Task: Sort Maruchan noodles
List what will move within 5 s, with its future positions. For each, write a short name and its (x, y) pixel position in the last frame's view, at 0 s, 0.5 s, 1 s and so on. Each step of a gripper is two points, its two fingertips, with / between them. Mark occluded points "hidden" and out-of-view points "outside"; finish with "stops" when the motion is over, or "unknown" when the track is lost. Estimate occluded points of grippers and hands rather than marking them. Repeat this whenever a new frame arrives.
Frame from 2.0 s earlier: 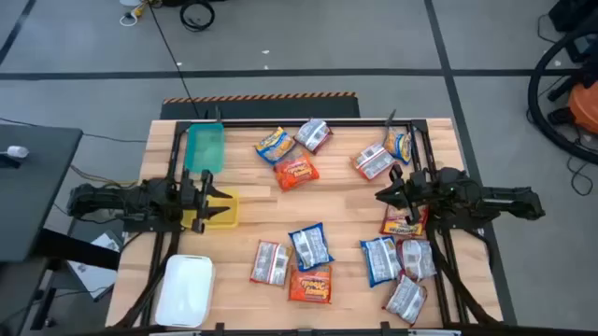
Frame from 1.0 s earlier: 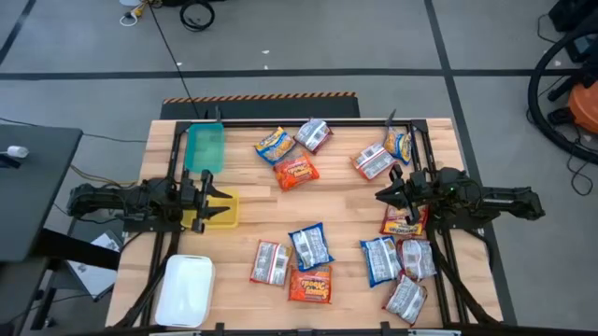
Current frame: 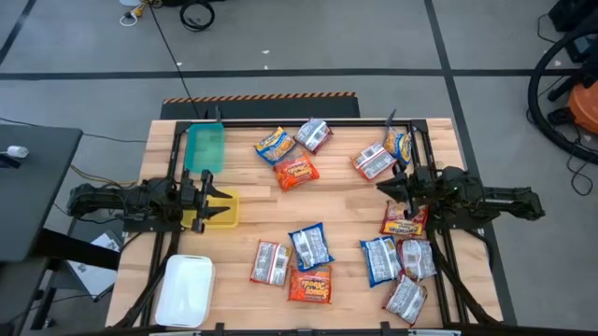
blue noodle packet: (310, 246) (310, 246) (310, 246) (310, 246) (310, 244) (309, 244) (303, 234) (298, 218) (297, 210) (298, 209) (294, 203)
robot's left gripper: (233, 198)/(231, 208) (233, 198)/(231, 208) (233, 198)/(231, 208) (233, 198)/(231, 208) (233, 198)/(231, 208) (233, 198)/(231, 208) (231, 196)/(229, 206) (230, 212)/(226, 221) (281, 205)/(282, 216) (296, 196)/(298, 217) (299, 196)/(299, 205)
robot's right gripper: (376, 186)/(376, 183) (377, 185)/(376, 182) (330, 253)/(329, 249) (320, 283)/(316, 271) (317, 260)/(314, 248) (315, 253)/(315, 251) (308, 230)/(308, 229) (301, 213)/(301, 212) (303, 203)/(303, 203) stops

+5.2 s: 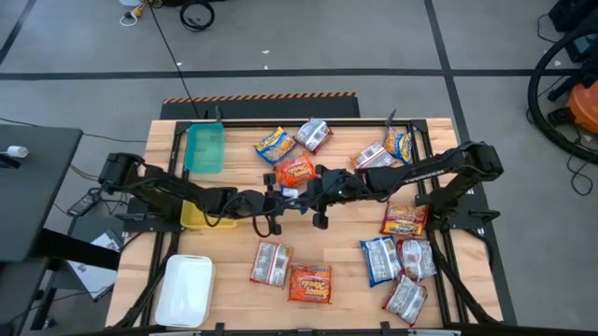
blue noodle packet: (292, 200) (259, 176) (214, 143) (207, 147) (207, 152) (208, 156) (212, 156) (220, 156) (221, 162) (216, 165) (218, 167)
teal plastic container: (205, 147) (205, 147) (205, 148) (205, 149) (207, 151) (209, 152) (209, 153) (212, 153) stops
robot's left gripper: (298, 199)/(298, 200) (252, 165)/(252, 166) (211, 138)/(211, 139) (207, 146)/(208, 147) (211, 150)/(212, 151) (210, 152)/(213, 155) (215, 150)/(220, 157) (222, 152)/(222, 153) (220, 156)/(220, 156) (213, 160)/(215, 161) (203, 173)/(209, 177)
robot's right gripper: (297, 203)/(298, 198) (307, 198)/(307, 187) (305, 212)/(304, 201) (307, 221)/(306, 210) stops

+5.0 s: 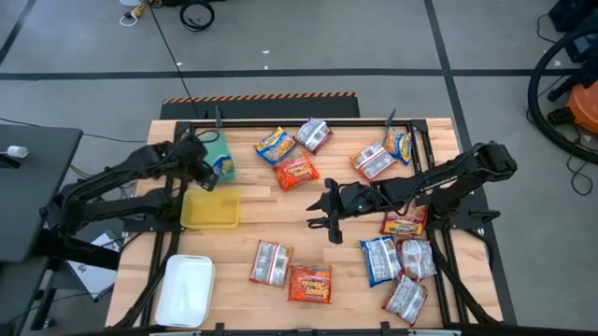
blue noodle packet: (218, 167) (216, 166) (216, 167) (218, 170) (215, 175) (215, 175) (214, 174) (211, 172) (206, 169) stops
robot's left gripper: (203, 173)/(209, 177) (201, 169)/(206, 173) (232, 140)/(237, 144) (229, 162)/(234, 167) (223, 171)/(227, 176) (256, 164)/(260, 168) (246, 185)/(251, 190) (230, 175)/(235, 180) (254, 160)/(258, 166) (260, 155)/(259, 167) (265, 151)/(262, 160)
robot's right gripper: (307, 221)/(307, 211) (308, 221)/(307, 211) (310, 219)/(310, 209) (312, 220)/(313, 210) (312, 217)/(312, 207) (314, 212)/(315, 202) (318, 217)/(318, 208) (319, 227)/(319, 217) (321, 204)/(323, 194) (327, 194)/(331, 184) (335, 192)/(338, 181)

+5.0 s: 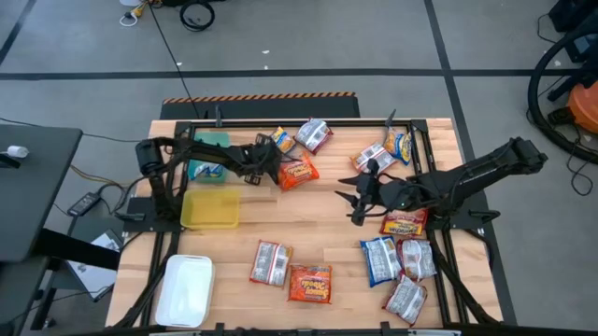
blue and yellow noodle packet: (276, 146) (264, 145) (251, 146) (234, 150) (217, 155) (204, 159) stops
red-orange noodle packet with white label: (373, 161) (373, 161) (373, 161) (373, 161) (373, 161) (373, 161) (373, 161) (373, 161) (361, 162) (356, 162) (354, 161)
robot's left gripper: (265, 151)/(262, 160) (270, 147)/(269, 147) (226, 137)/(226, 137) (198, 126)/(198, 126) (188, 136)/(188, 136) (196, 151)/(196, 152) (207, 149)/(208, 154) (256, 170)/(256, 174) (266, 207)/(265, 211) (264, 226)/(263, 230) (264, 235)/(262, 239)
robot's right gripper: (335, 192)/(338, 181) (336, 195)/(339, 185) (324, 197)/(326, 186) (312, 203)/(315, 193) (310, 203)/(312, 193) (309, 208)/(311, 198) (328, 183)/(332, 173) (365, 168)/(372, 160) (370, 168)/(378, 161) (384, 147)/(394, 141) (381, 154)/(392, 151)

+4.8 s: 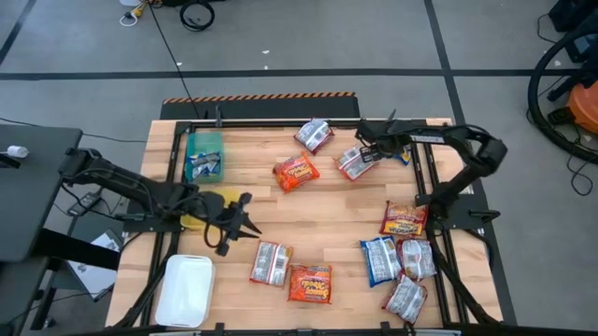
blue and yellow noodle packet: (398, 147) (393, 147) (370, 136) (336, 175) (319, 198) (317, 202) (314, 199) (278, 188) (242, 185) (257, 189) (279, 186)
robot's left gripper: (262, 234)/(260, 238) (267, 226)/(266, 231) (281, 193)/(282, 208) (309, 186)/(310, 207) (317, 191)/(316, 210) (319, 194)/(317, 213) (321, 198)/(320, 206) (275, 187)/(275, 190) (242, 183)/(242, 187) (253, 188)/(253, 192) (274, 186)/(274, 191)
robot's right gripper: (381, 154)/(392, 151) (381, 153)/(386, 151) (369, 141)/(369, 141) (327, 175)/(327, 175) (318, 202)/(318, 202) (318, 206)/(318, 206) (316, 197)/(316, 196) (314, 192)/(316, 183) (297, 211)/(299, 199) (284, 205)/(284, 181) (284, 198)/(281, 175)

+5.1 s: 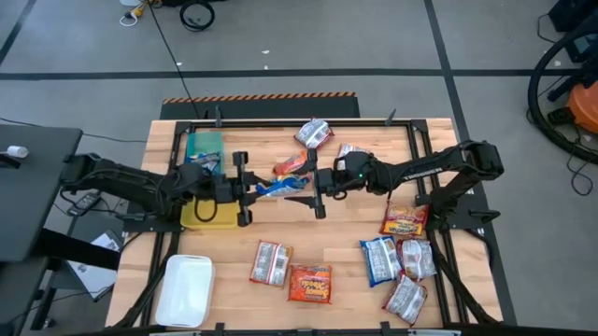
blue and yellow noodle packet: (283, 186) (283, 184) (286, 184) (289, 188) (290, 189) (250, 169) (226, 158) (214, 153) (203, 150) (202, 155) (201, 160)
robot's left gripper: (276, 186)/(276, 191) (276, 175)/(277, 191) (287, 175)/(288, 198) (284, 171)/(285, 194) (295, 184)/(293, 203) (268, 176)/(267, 186) (217, 129)/(218, 138) (206, 128)/(208, 136) (206, 139)/(207, 146) (200, 150)/(200, 159) (196, 154)/(197, 163)
robot's right gripper: (284, 197)/(282, 177) (285, 186)/(285, 181) (289, 190)/(290, 185) (291, 196)/(291, 191) (289, 197)/(289, 193) (301, 201)/(302, 187) (317, 228)/(317, 216) (310, 233)/(309, 221) (310, 230)/(309, 218) (309, 226)/(309, 214) (314, 214)/(315, 201)

